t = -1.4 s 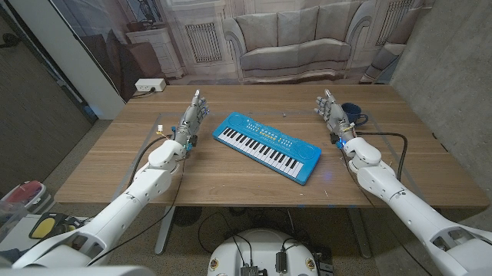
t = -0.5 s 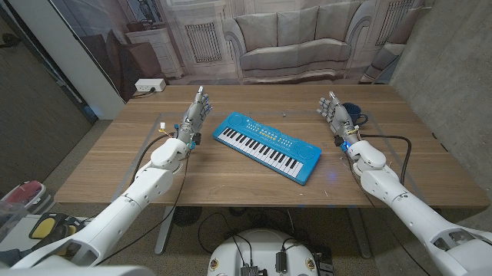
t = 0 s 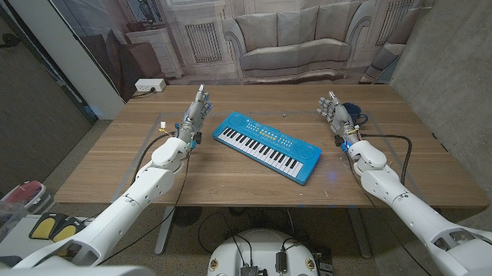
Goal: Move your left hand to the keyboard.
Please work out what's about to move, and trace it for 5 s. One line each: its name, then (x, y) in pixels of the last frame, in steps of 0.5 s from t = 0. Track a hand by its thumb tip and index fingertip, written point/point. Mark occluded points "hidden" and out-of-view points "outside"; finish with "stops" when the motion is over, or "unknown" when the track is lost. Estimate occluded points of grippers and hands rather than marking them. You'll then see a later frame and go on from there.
left robot hand: (202, 85)/(208, 94) (203, 83)/(208, 90) (203, 81)/(209, 87) (204, 80)/(209, 84) (204, 80)/(211, 82) (207, 80)/(212, 79) (210, 79)/(213, 77) (214, 79)/(215, 74) (220, 80)/(218, 71) (225, 82)/(221, 69) (232, 85)/(225, 69)

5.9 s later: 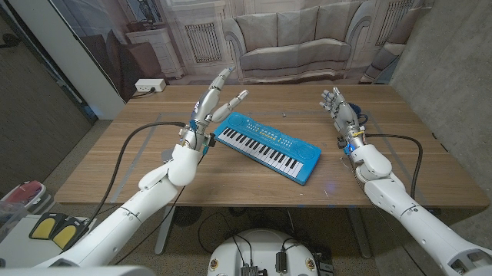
left robot hand: (247, 91)/(234, 67) (254, 95)/(241, 69) (262, 98)/(249, 70) (268, 102)/(257, 72) (272, 107)/(263, 80) (276, 112)/(268, 87) (278, 115)/(270, 92) (278, 120)/(271, 97) (278, 125)/(273, 103) (278, 130)/(274, 108) (277, 137)/(273, 115)

